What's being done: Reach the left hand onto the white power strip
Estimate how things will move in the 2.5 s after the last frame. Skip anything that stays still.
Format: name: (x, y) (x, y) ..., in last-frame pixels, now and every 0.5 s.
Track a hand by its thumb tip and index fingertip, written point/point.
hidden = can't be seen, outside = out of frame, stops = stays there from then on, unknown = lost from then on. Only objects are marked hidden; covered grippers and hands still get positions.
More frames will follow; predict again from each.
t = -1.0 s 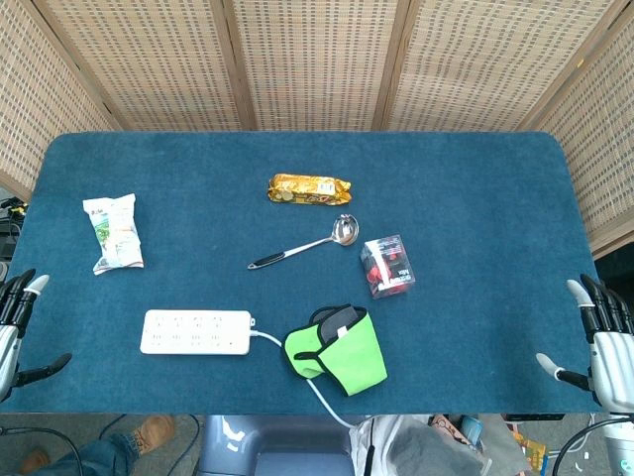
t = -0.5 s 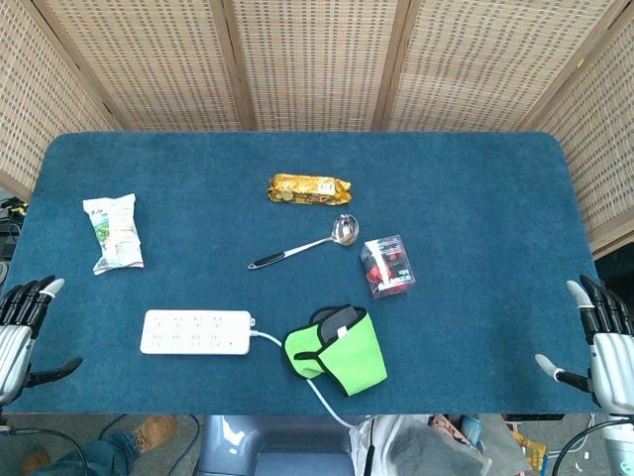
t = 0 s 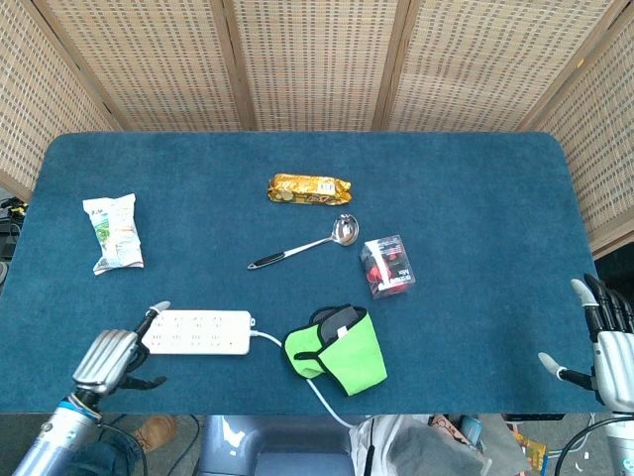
left robot hand: (165, 379)/(168, 303) (191, 362)/(212, 322) (205, 363)/(226, 332) (211, 362)/(231, 333) stops

